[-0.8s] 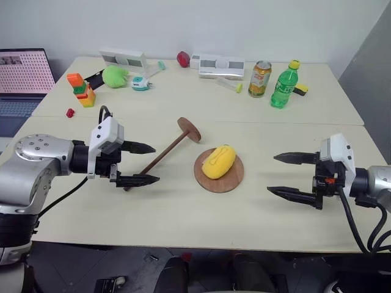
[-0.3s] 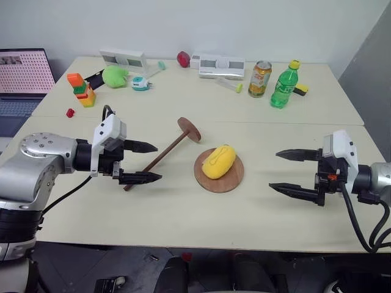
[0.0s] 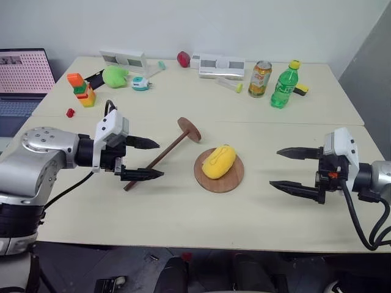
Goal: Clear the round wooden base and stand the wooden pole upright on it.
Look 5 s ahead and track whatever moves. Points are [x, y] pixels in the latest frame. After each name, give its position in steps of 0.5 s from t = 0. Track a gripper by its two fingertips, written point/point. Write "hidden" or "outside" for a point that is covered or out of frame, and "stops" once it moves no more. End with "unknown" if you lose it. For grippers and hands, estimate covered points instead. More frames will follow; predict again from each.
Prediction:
yellow plush toy: [219, 162] [217, 162] [213, 159] [210, 157] [219, 141] [255, 128] [276, 124] [279, 125] stops
wooden pole with disc top: [170, 147] [168, 148] [165, 148] [163, 148] [164, 148] [161, 149] [160, 149] [162, 149] [164, 148] [163, 150] [163, 152]
left gripper: [160, 146]/[164, 173] [163, 146]/[166, 173] [165, 151]/[167, 180] [166, 154]/[168, 184] [170, 146]/[173, 176] [174, 144]/[178, 173] [174, 142]/[179, 170] [162, 137]/[171, 159] [150, 131]/[163, 149] [150, 142]/[159, 154] [149, 154]/[154, 161]
right gripper: [276, 153]/[269, 183] [266, 149]/[259, 181] [230, 150]/[233, 177] [205, 152]/[213, 167] [219, 137]/[220, 145] [255, 123]/[254, 131] [274, 121]/[272, 131] [263, 132]/[262, 152] [251, 143]/[251, 174] [244, 142]/[243, 175] [238, 141]/[236, 173]

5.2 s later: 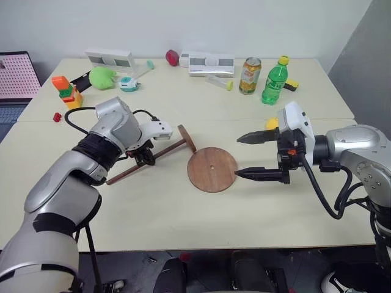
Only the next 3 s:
wooden pole with disc top: [162, 153] [191, 49] [208, 98] [214, 112] [217, 114] [219, 117] [219, 117]
left gripper: [148, 157]/[153, 164] [198, 84]/[200, 87] [213, 124]/[215, 130] [221, 136]/[223, 141] [223, 136]/[226, 141] [220, 141]/[223, 150] [212, 146]/[216, 162]

